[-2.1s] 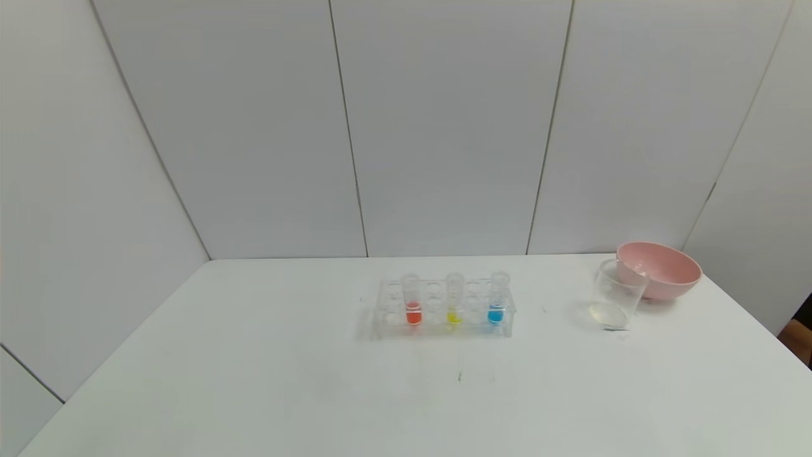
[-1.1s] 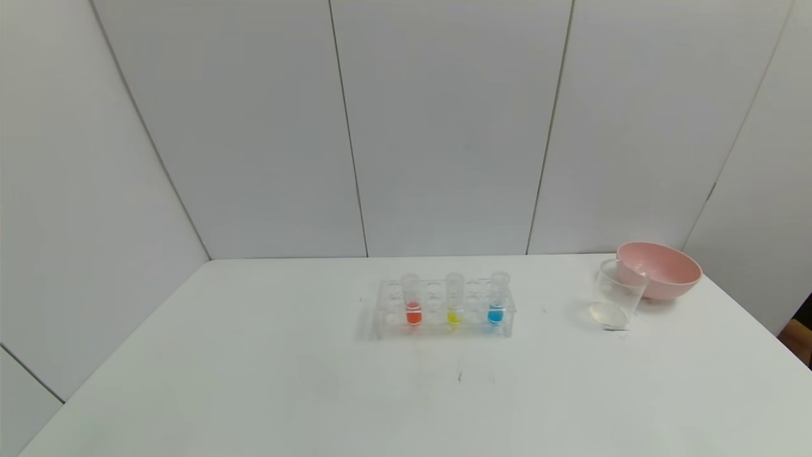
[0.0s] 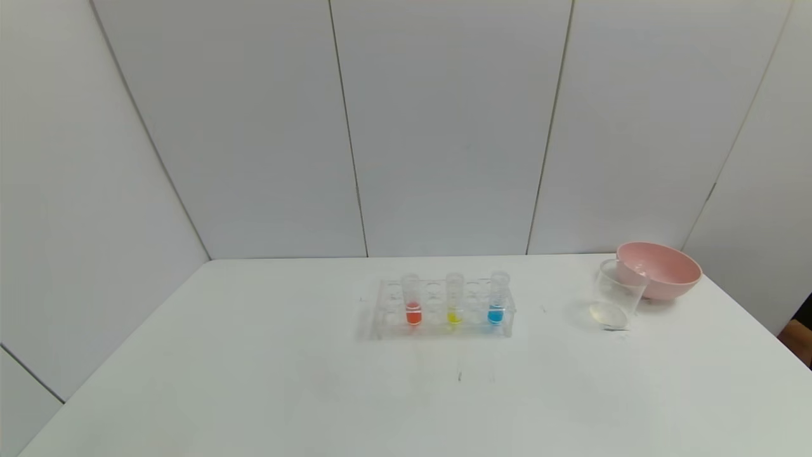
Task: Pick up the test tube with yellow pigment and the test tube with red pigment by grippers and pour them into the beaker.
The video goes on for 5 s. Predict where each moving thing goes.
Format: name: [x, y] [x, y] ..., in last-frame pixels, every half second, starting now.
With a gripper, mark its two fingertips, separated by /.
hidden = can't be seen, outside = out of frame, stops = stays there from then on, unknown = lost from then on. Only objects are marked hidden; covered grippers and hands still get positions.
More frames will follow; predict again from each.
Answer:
robot's right gripper: outside [795, 273]/outside [663, 244]/[732, 240] [540, 263]/[615, 253] [435, 284]/[510, 271] [384, 305]/[454, 294] [371, 307]/[433, 299] [380, 293]/[435, 288] [386, 289]/[439, 285] [385, 287]/[437, 282] [400, 286]/[425, 284]

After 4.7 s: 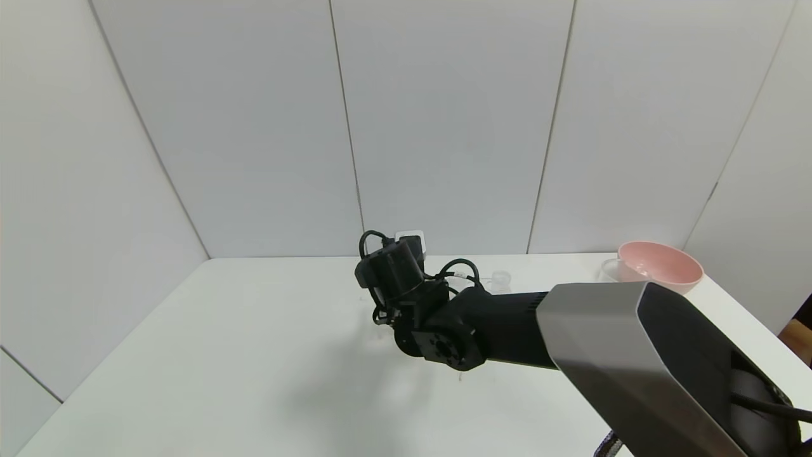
test tube with red pigment: hidden hidden hidden hidden hidden hidden [524, 311] [565, 294] [634, 265] [663, 249] [674, 244]
robot's right gripper: [391, 287]/[432, 283] [407, 284]/[422, 283] [407, 284]/[422, 283] [403, 262]/[419, 261] [402, 252]/[418, 251] [416, 268]/[433, 265] [461, 302]/[478, 294] [566, 281]/[579, 272] [636, 249]/[645, 241] [647, 231]/[656, 225] [658, 231]/[666, 224]

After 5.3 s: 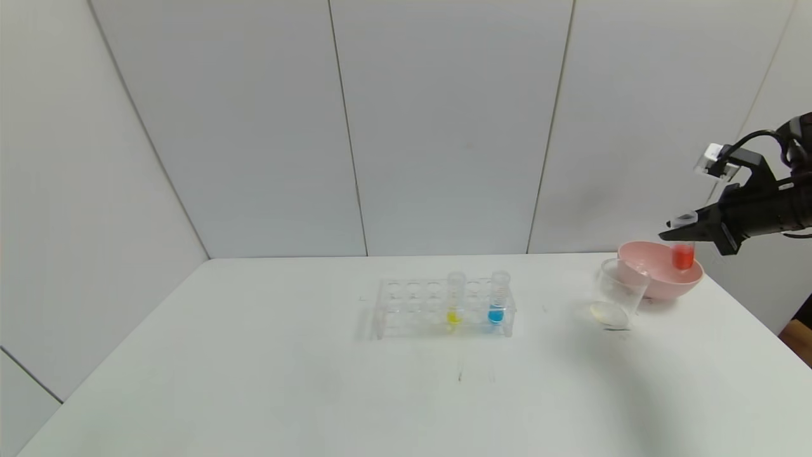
test tube with red pigment: [684, 242] [693, 247] [685, 251] [682, 258] [685, 258] [683, 258] [682, 258] [684, 259] [685, 259] [683, 257] [679, 254]
robot's right gripper: [664, 234]/[670, 225] [675, 245]/[680, 234] [661, 250]/[665, 238] [660, 261]/[664, 248] [663, 261]/[667, 249] [661, 262]/[665, 248] [664, 262]/[668, 249] [672, 262]/[674, 248] [670, 264]/[672, 249] stops

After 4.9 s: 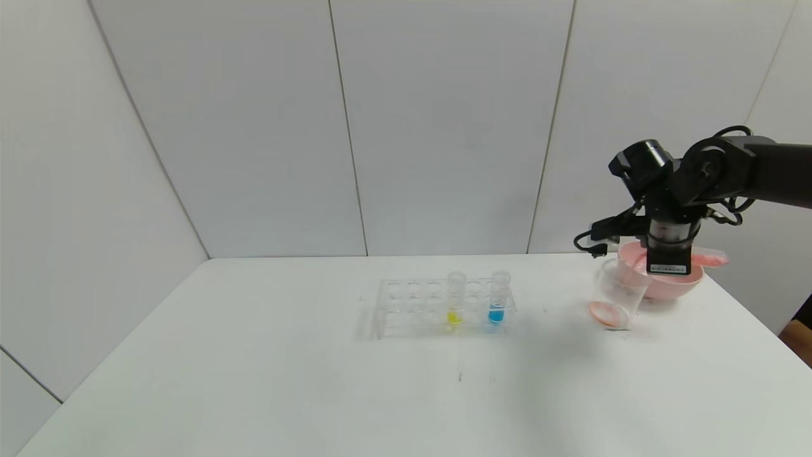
test tube with red pigment: [679, 255] [680, 247] [680, 236] [681, 238] [679, 238] [672, 236] [669, 233] [694, 217] [706, 209] [686, 221] [675, 243]
robot's right gripper: [666, 263]/[667, 248] [668, 257]/[667, 241] [669, 245]/[666, 229] [673, 247]/[669, 231] [674, 247]/[670, 231] [654, 243]/[657, 228] [639, 230]/[647, 220] [687, 217]/[697, 211] [695, 184]/[708, 182] [679, 197]/[693, 196] [671, 226]/[684, 226]

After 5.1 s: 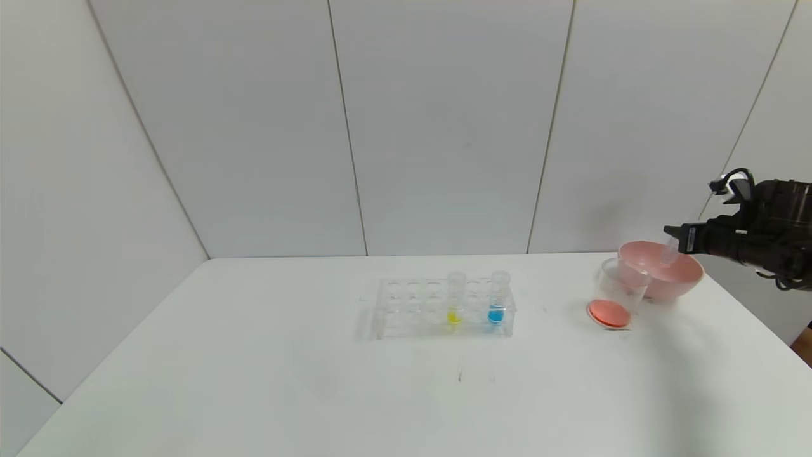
test tube with red pigment: [674, 246] [665, 259] [669, 266] [667, 267] [664, 268] [664, 270] hidden hidden hidden [662, 273] hidden
robot's right gripper: [670, 230]/[683, 229] [665, 237]/[678, 236] [658, 235]/[690, 234] [664, 219]/[707, 216] [670, 216]/[720, 215] [636, 239]/[699, 239] [556, 262]/[627, 260] [483, 295]/[549, 290] [446, 310]/[510, 302] [425, 304]/[485, 299] [425, 293]/[480, 291]

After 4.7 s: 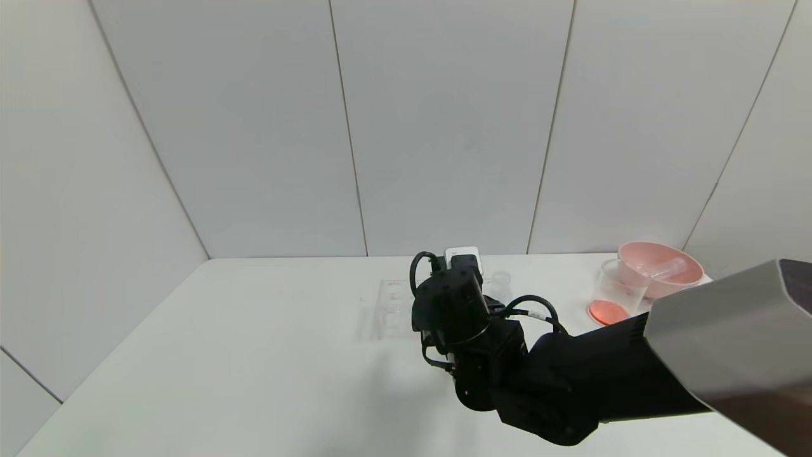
test tube with yellow pigment: hidden hidden hidden hidden hidden hidden hidden hidden [468, 275] [523, 287] [629, 282]
robot's right gripper: [425, 301]/[483, 297] [426, 290]/[480, 288] [431, 284]/[484, 284] [431, 284]/[484, 284] [447, 283]/[468, 283] [450, 284]/[465, 284] [451, 272]/[467, 272] [455, 252]/[472, 252] [452, 263]/[468, 261] [510, 273]/[524, 269] [622, 269]/[632, 262]

